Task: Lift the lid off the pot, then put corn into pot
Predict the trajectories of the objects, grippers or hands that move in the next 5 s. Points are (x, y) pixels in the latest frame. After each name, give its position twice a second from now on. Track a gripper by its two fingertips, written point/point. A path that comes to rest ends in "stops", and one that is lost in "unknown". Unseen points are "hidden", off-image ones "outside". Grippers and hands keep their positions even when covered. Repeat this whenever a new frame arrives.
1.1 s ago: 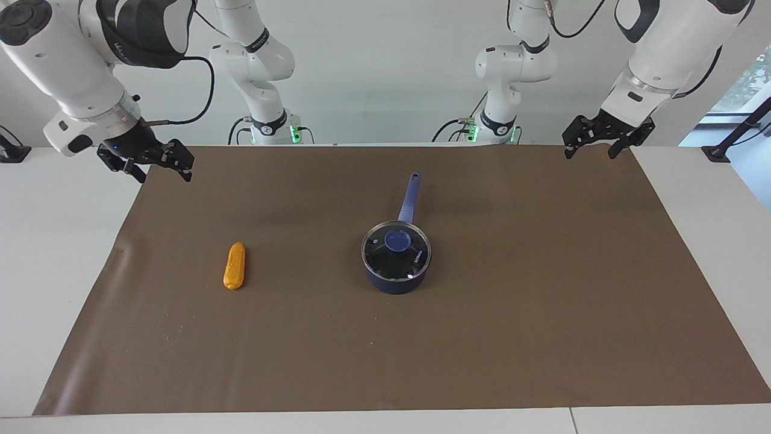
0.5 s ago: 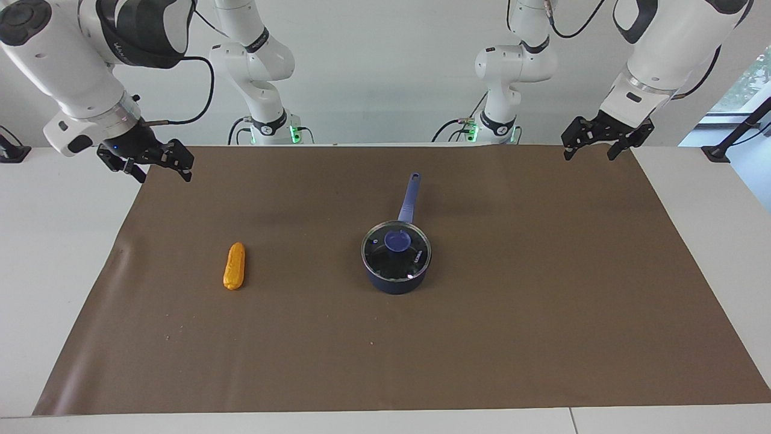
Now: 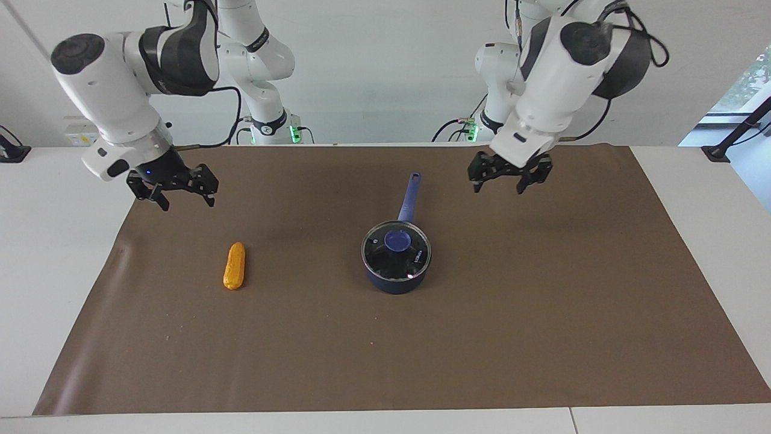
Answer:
yellow corn cob: (235, 265) (235, 265) (235, 265) (235, 264) (260, 247) (288, 231) (296, 229) (297, 230) (321, 227) (363, 231) (400, 245)
glass lid with blue knob: (396, 250) (396, 250) (396, 250) (396, 250) (396, 250) (396, 250) (396, 250) (402, 243) (468, 236) (546, 240) (580, 248)
robot's left gripper: (479, 189)/(518, 191) (394, 234)/(431, 237) (381, 232)/(418, 237) (382, 239)/(418, 243) (382, 243)/(418, 245) (381, 243)/(414, 245) (384, 245)/(409, 246) (384, 243)/(410, 243) (443, 222)/(470, 220) (582, 238)/(606, 236) (580, 246)/(601, 244)
robot's right gripper: (168, 208)/(210, 205) (209, 260)/(246, 255) (216, 267)/(249, 264) (228, 269)/(243, 267) (250, 244)/(266, 240) (287, 226)/(303, 222) (287, 227)/(304, 223) (287, 228)/(304, 224) (301, 229)/(317, 225) (369, 225)/(385, 223) (393, 246)/(408, 244)

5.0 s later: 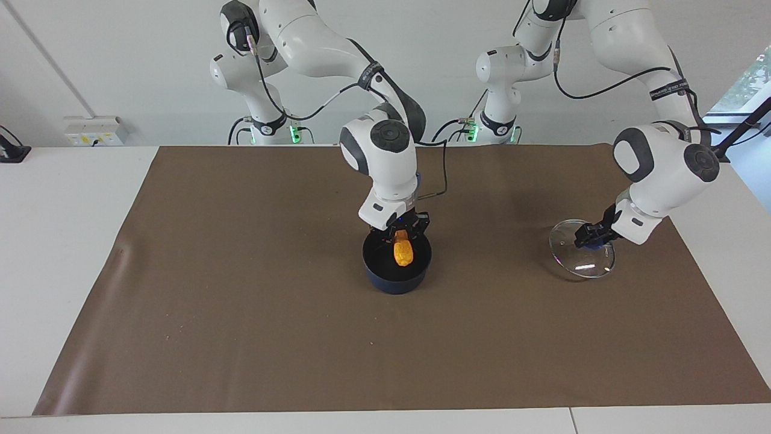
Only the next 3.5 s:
robot's left gripper: (579, 246)/(600, 243) (574, 247)/(595, 246) (572, 250)/(593, 249) (569, 250)/(601, 251) (577, 206)/(616, 206) (575, 158)/(614, 158) stops
robot's right gripper: (393, 247)/(408, 244) (391, 252)/(410, 250) (357, 230)/(394, 227) (234, 207)/(278, 205) (160, 157)/(207, 156) (161, 162)/(206, 161) (157, 163)/(201, 163) (150, 163)/(194, 164)

